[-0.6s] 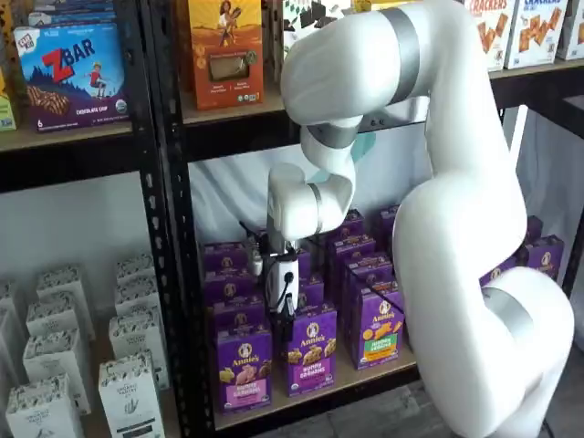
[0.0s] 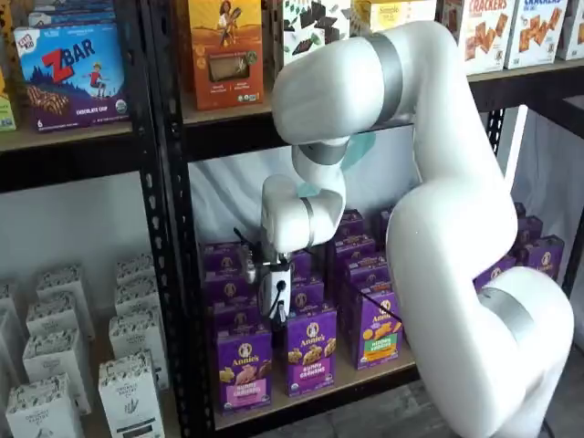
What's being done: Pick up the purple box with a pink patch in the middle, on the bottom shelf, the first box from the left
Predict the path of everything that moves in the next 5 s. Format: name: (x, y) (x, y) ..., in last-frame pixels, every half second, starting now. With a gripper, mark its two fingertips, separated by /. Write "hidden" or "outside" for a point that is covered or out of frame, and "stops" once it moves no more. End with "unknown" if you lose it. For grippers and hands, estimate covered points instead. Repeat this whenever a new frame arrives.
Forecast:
white gripper with black fingers: (277, 348)/(273, 332) (272, 352)/(267, 336) (266, 357)/(262, 341) (261, 361)/(256, 345) (259, 364)/(255, 348) (258, 364)/(255, 350) (258, 364)/(256, 352) stops

